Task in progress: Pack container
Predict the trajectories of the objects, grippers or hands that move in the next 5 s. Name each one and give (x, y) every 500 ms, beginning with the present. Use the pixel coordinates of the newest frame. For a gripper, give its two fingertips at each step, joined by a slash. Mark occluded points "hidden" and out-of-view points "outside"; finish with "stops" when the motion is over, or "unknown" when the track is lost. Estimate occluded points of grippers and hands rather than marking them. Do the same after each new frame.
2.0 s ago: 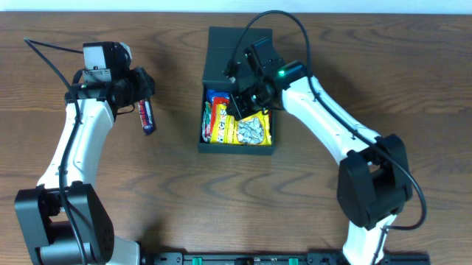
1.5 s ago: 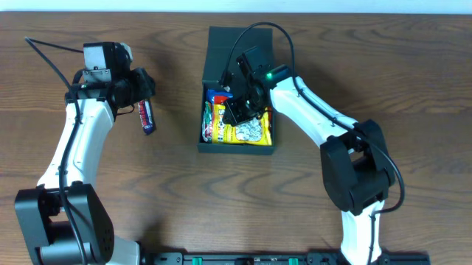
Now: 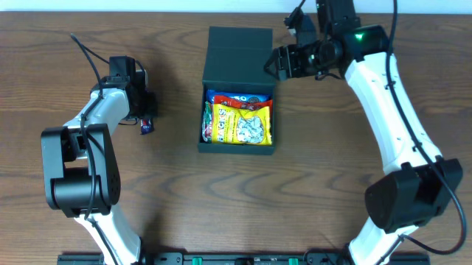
dark blue candy bar: (146, 114) (146, 79) hidden (233, 91) (234, 91) (235, 91) (235, 91) (235, 91) (235, 91) (235, 91) hidden
dark green box with hinged lid: (237, 91) (237, 91) (237, 91) (237, 91) (237, 91) (237, 91) (237, 91) (237, 91) (238, 90) (238, 94) (236, 108)
left gripper: (152, 114)/(141, 115) (153, 81)/(141, 82) (226, 77)/(220, 86) (226, 80)/(222, 90) (210, 56)/(202, 68) (186, 55)/(183, 65) (184, 63)/(184, 70) (200, 66)/(199, 71) (204, 65)/(203, 69) (205, 58)/(205, 62) (210, 47)/(209, 50)
right gripper: (264, 67)/(268, 74) (316, 64)/(321, 70) (333, 66)/(338, 71) (328, 65)/(333, 70) (318, 63)/(322, 68) (298, 72)/(302, 77) (284, 78)/(287, 82) (278, 76)/(280, 81) (277, 74)/(278, 79) (276, 71)/(277, 77) (276, 69)/(277, 73)

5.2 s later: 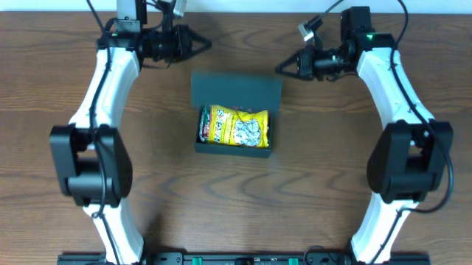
left gripper: (212, 43)/(211, 46) (195, 79)/(195, 83) (197, 116)/(195, 121) (178, 163)/(175, 171) (179, 207)/(173, 221) (179, 199)/(174, 223) (151, 169)/(157, 201) (145, 164)/(153, 197) (143, 166)/(153, 197) stops
right gripper: (276, 68)/(277, 72) (294, 88)/(296, 93) (308, 119)/(308, 124) (320, 158)/(325, 161) (318, 207)/(338, 204) (310, 211)/(345, 206) (310, 211)/(345, 206) (310, 211)/(345, 206) (310, 211)/(345, 206) (310, 211)/(345, 206) (318, 197)/(355, 195)

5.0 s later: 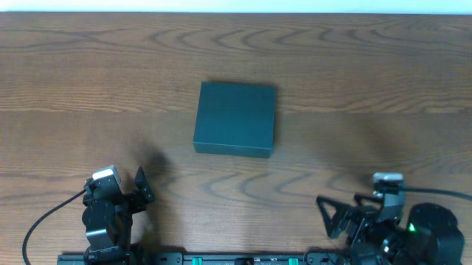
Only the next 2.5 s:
right gripper: (318, 197)/(355, 195) (312, 187)/(327, 210) (308, 185)/(313, 217) stops

